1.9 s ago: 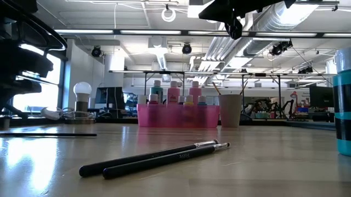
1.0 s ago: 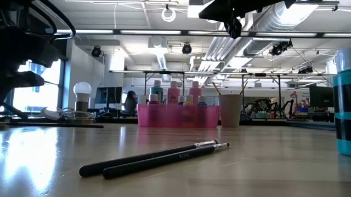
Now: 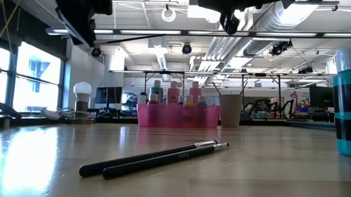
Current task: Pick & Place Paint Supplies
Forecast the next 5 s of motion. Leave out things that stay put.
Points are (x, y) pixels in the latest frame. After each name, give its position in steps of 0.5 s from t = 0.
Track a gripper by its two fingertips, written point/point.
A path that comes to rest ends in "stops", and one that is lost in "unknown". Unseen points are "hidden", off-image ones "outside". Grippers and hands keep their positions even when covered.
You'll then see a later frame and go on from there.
thin black paintbrush: (121, 41) (133, 34) (145, 27) (157, 20) (160, 18) (162, 15) (165, 12) (166, 12) stops
robot's left gripper: (91, 46)/(91, 46) (112, 34)/(112, 34) (131, 25)/(131, 25) (141, 19)/(141, 19) (143, 16)/(143, 16) (143, 14)/(143, 14) (148, 6)/(148, 6) (152, 8)/(152, 8) (154, 8)/(154, 8) (154, 7)/(154, 7) (154, 5)/(154, 5)
robot's right gripper: (199, 4)/(199, 4) outside outside outside outside (168, 6)/outside (170, 16)/(169, 7) (169, 15)/(169, 7) (170, 15)/(170, 10) (171, 16)/(171, 15) (171, 16)/(171, 14)

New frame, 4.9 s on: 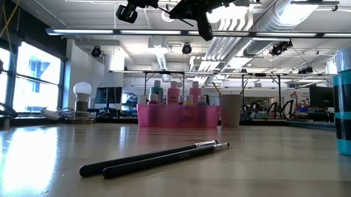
thin black paintbrush: (168, 13) (171, 13) (172, 12) (173, 12) (174, 13) (179, 13) (198, 8) (217, 4) (230, 36) (233, 60) (229, 75)
robot's left gripper: (154, 5)/(154, 5) (154, 4)/(154, 4) (155, 3)/(155, 3) (155, 2)/(155, 2) (154, 10)/(158, 1) (153, 10)/(157, 0) outside (109, 7)/outside (101, 5)/outside (103, 8)/outside (103, 8)/outside
robot's right gripper: (171, 15)/(171, 15) (169, 15)/(168, 10) (169, 16)/(169, 14) (169, 15)/(169, 15) (170, 16)/(170, 16) (171, 17)/(171, 17) outside (209, 1)/(209, 1) (228, 38)/(228, 38) (227, 56)/(228, 57) (221, 69)/(221, 69)

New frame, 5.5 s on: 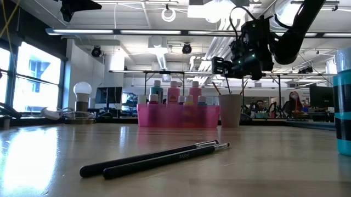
thin black paintbrush: (229, 89) (226, 97) (224, 104) stops
robot's left gripper: (103, 8)/outside (103, 8)/outside (103, 8)/outside (103, 8)/outside (102, 10)/(103, 1) (101, 12)/(102, 3) (100, 3)/outside (100, 4)/outside outside outside outside
robot's right gripper: (222, 75)/(222, 75) (219, 76)/(221, 76) (217, 61)/(221, 62) (230, 11)/(233, 14) outside outside outside outside outside outside outside

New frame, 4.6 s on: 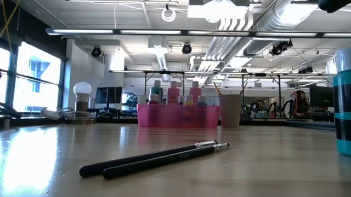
robot's right gripper: outside outside outside outside outside outside outside outside outside outside outside/(276, 18)

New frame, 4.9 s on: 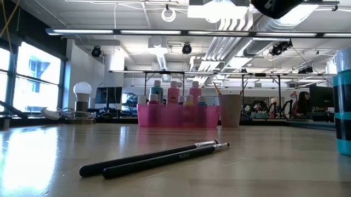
robot's right gripper: outside/(278, 10) outside/(298, 22) outside/(309, 36) outside/(318, 66) outside/(320, 70) outside/(329, 82) outside/(330, 79) outside/(328, 79) outside/(331, 79) outside/(339, 76) outside/(340, 74)

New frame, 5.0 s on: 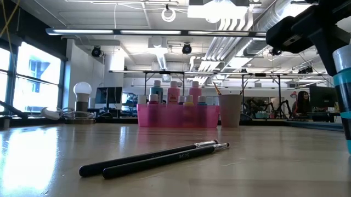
teal paint bottle: (350, 101) (340, 94) (290, 62) (232, 30) (191, 29) (173, 49) (167, 70) (169, 86) (171, 94) (172, 101) (173, 106)
robot's right gripper: outside/(340, 74) outside/(339, 74) (303, 34)/(289, 46) (230, 1)/(227, 13) (196, 12)/(197, 20) (174, 36)/(176, 40) (168, 58)/(170, 59) (168, 74)/(170, 75) (170, 86)/(172, 87) (169, 94)/(172, 95) (169, 93)/(170, 93)

